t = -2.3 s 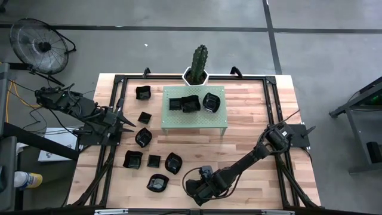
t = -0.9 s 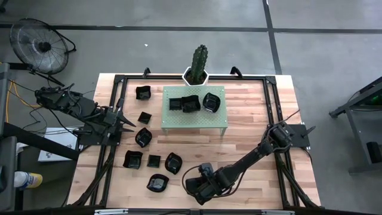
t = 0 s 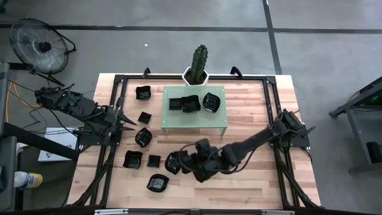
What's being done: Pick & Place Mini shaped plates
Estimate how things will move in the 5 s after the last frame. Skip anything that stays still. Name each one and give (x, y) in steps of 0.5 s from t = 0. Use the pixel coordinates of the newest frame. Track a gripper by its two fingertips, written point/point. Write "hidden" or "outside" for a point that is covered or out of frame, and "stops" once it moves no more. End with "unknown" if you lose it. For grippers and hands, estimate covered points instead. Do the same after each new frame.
small square black plate: (181, 156) (172, 132) (171, 117) (169, 113) (167, 112) (165, 113) (165, 112) (166, 112) (166, 108) (168, 103) (168, 100)
robot's left gripper: (137, 125)/(136, 130) (147, 119)/(147, 123) (157, 113)/(158, 117) (160, 111)/(162, 115) (161, 111)/(162, 114) (161, 111)/(162, 114) (161, 112)/(161, 112) (161, 112)/(161, 112) (162, 107)/(162, 107) (165, 101)/(165, 101) (166, 101)/(166, 101)
robot's right gripper: (188, 157)/(188, 157) (179, 132)/(179, 132) (178, 117)/(178, 117) (176, 114)/(176, 114) (174, 113)/(174, 113) (172, 113)/(172, 113) (172, 113)/(172, 113) (170, 115)/(172, 112) (179, 103)/(185, 97) (196, 92)/(202, 86) (199, 93)/(205, 87)

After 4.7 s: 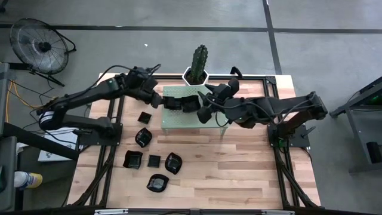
robot's right gripper: (198, 92)/(205, 86) (200, 94)/(206, 88) (202, 95)/(208, 88) (207, 95)/(213, 89) (208, 96)/(214, 90) (209, 96)/(215, 90) stops

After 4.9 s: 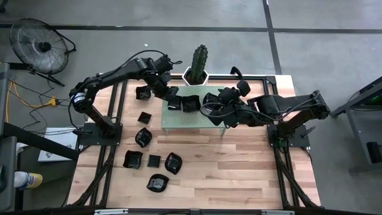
robot's left gripper: (169, 101)/(170, 101) (170, 101)/(170, 101) (169, 102)/(172, 102) (168, 102)/(171, 103) (160, 99)/(164, 101) (147, 91)/(149, 96) (148, 109)/(149, 116) (146, 134)/(145, 141) (144, 140)/(143, 146) stops
robot's right gripper: (212, 97)/(218, 90) (212, 97)/(218, 91) (212, 97)/(218, 91) (212, 98)/(217, 92) (211, 102)/(216, 95) (213, 114)/(219, 108) (211, 146)/(217, 142) (191, 169)/(197, 168) (179, 174)/(185, 173) (177, 167)/(183, 166) (177, 164)/(183, 164)

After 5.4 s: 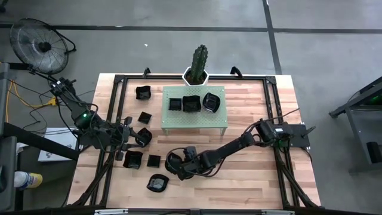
black leaf-shaped dish: (173, 163) (174, 164) (174, 165) (172, 166) (179, 155) (197, 130) (208, 111) (212, 102) (212, 101) (212, 99) (213, 95)
robot's right gripper: (176, 165)/(182, 165) (179, 166)/(183, 166) (181, 166)/(181, 166) (179, 168)/(179, 168) (186, 155)/(186, 155) (206, 130)/(206, 130) (217, 109)/(217, 109) (221, 101)/(221, 101) (225, 98)/(225, 98) (223, 97)/(223, 97) (222, 95)/(222, 95)

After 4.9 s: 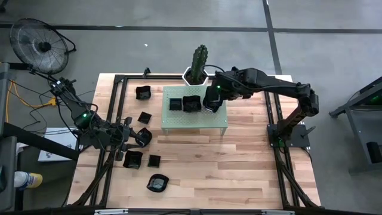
black leaf-shaped dish: (213, 96) (213, 93) (209, 88) (217, 94) (217, 97) (211, 100) stops
robot's left gripper: (144, 140)/(142, 146) (144, 139)/(143, 146) (144, 137)/(143, 144) (144, 137)/(143, 144) (145, 135)/(144, 142) (145, 136)/(144, 142) (144, 137)/(144, 143) (144, 138)/(143, 144) (144, 138)/(143, 144) (144, 139)/(143, 145) (145, 155)/(144, 161)
robot's right gripper: (222, 96)/(222, 96) (220, 93)/(220, 93) (216, 89)/(216, 89) (221, 96)/(221, 96) (224, 101)/(224, 101) (217, 103)/(217, 103) (217, 103)/(218, 103) (216, 103)/(219, 104) (222, 100)/(224, 101) (221, 120)/(223, 119) (219, 146)/(221, 144)

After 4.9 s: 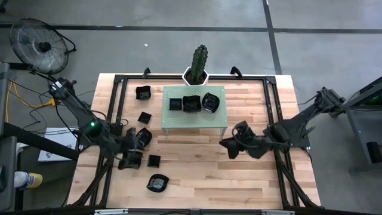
black leaf-shaped dish: (158, 183) (158, 183) (158, 183) (158, 183) (158, 183) (157, 184) (158, 186) (169, 182) (182, 168) (185, 151) (188, 142)
robot's left gripper: (144, 151)/(143, 157) (148, 168)/(149, 173) (150, 175)/(152, 180) (148, 177)/(151, 180) (149, 179)/(152, 183) (150, 180)/(152, 183) (151, 181)/(151, 181) (159, 179)/(159, 179) (176, 163)/(176, 163) (174, 147)/(174, 147) (181, 138)/(181, 138)
robot's right gripper: (219, 143)/(221, 141) (222, 153)/(224, 151) (224, 157)/(226, 154) (225, 157)/(227, 155) (225, 157)/(227, 155) (225, 157)/(227, 154) (225, 157)/(227, 154) (225, 158)/(227, 155) (216, 163)/(218, 159) (208, 161)/(210, 157) (200, 149)/(202, 146)

